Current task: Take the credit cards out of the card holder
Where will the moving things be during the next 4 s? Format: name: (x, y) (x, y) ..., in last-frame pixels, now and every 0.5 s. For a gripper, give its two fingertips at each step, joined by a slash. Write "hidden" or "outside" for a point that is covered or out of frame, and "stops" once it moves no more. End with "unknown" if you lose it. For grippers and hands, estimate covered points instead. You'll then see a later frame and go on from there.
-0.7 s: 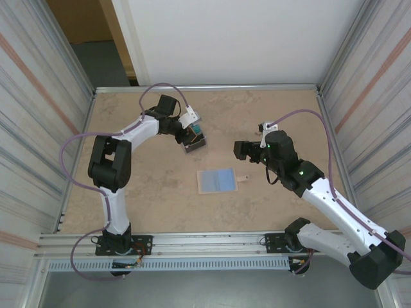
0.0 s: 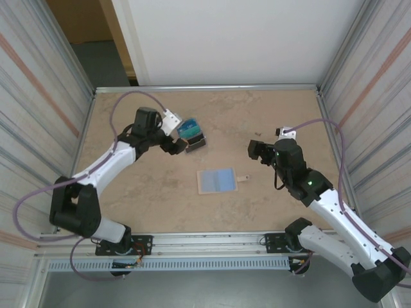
robot's left gripper: (170, 125)/(185, 140) (136, 143)/(159, 150) (124, 149)/(148, 151) (127, 144)/(150, 147) (128, 144)/(151, 147) (126, 141)/(147, 143) stops
robot's right gripper: (255, 140)/(279, 144) (267, 149)/(292, 154) (276, 144)/(300, 149) (283, 142)/(306, 149) (284, 141)/(307, 148) (284, 145)/(306, 152) (287, 143)/(308, 150) (280, 144)/(300, 148) (274, 140)/(295, 143)

